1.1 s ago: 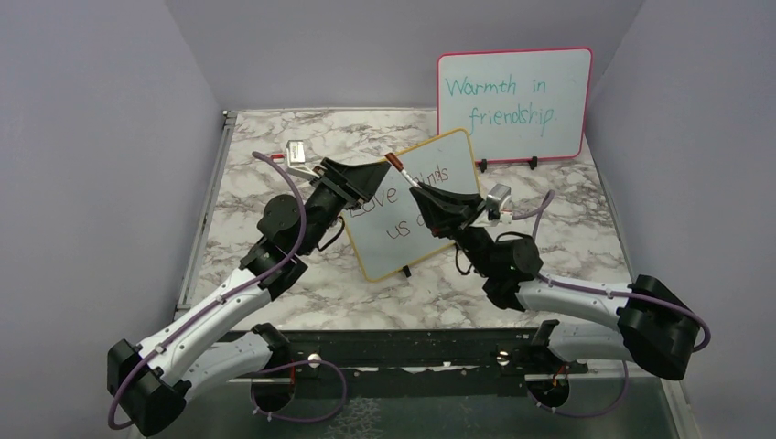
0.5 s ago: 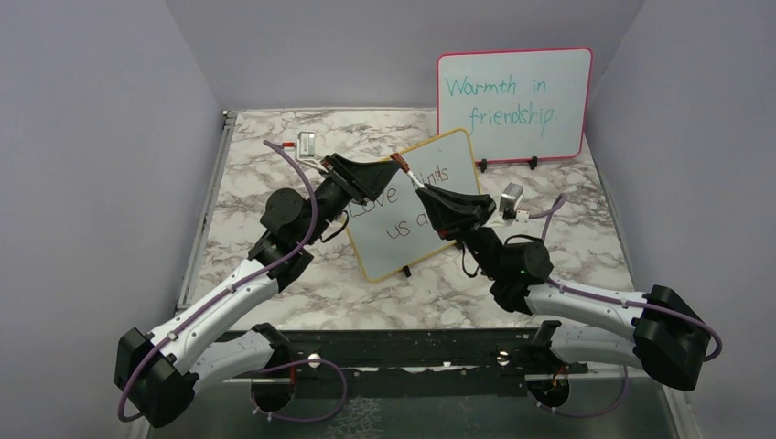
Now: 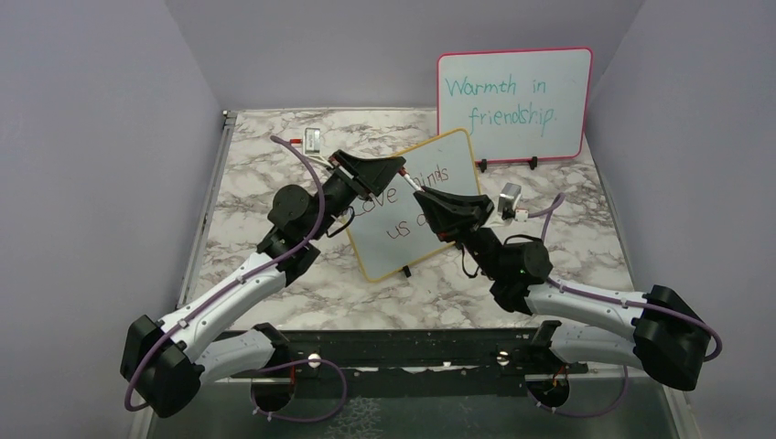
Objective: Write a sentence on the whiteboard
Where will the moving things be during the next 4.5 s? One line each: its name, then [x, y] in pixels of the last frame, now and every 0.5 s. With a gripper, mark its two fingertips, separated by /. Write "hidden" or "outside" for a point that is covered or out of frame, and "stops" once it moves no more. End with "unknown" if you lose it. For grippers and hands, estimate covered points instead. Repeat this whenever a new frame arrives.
white marker with red cap: [411, 181] [406, 182] [401, 188] [403, 185] [449, 185] [492, 205] hidden hidden hidden [506, 253]
robot's left gripper: [399, 157]/[402, 156] [399, 159]/[400, 159] [392, 165]/[392, 165] [390, 168]/[391, 167] [359, 162]/[371, 157] [291, 179]/[324, 173] [267, 212]/[304, 204] [255, 219]/[292, 209] [241, 219]/[279, 210] [218, 226]/[257, 218]
robot's right gripper: [417, 191]/[419, 188] [414, 190]/[416, 188] [408, 193]/[411, 190] [406, 193]/[409, 190] [438, 183]/[442, 181] [498, 206]/[502, 207] [511, 238]/[514, 240] [504, 246]/[516, 256] [509, 216]/[539, 239] [546, 202]/[586, 216]

